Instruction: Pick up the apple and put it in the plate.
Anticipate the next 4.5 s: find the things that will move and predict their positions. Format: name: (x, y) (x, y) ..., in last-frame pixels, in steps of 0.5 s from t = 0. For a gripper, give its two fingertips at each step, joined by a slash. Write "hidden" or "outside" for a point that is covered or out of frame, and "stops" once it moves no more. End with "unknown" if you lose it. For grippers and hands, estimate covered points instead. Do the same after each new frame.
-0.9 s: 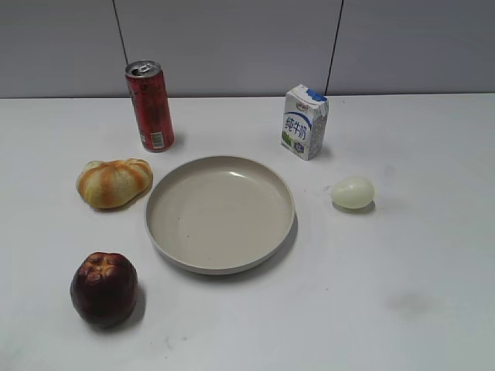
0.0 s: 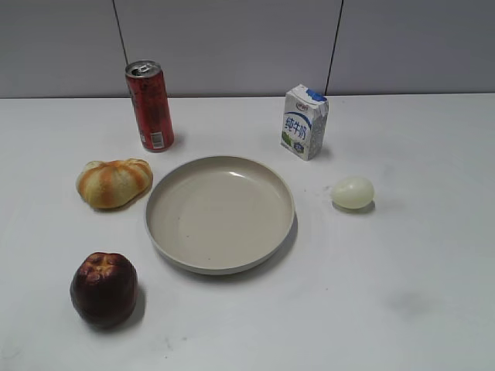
dark red apple: (104, 289) (104, 289) (104, 289) (134, 239) (164, 190) (196, 171) (207, 205) stops
robot's left gripper: outside outside/(24, 233) (74, 248)/(110, 281) (89, 272)/(121, 302) (112, 197)/(146, 221) (177, 159)/(212, 173) (189, 193)/(228, 211) (106, 116)/(152, 130) outside outside

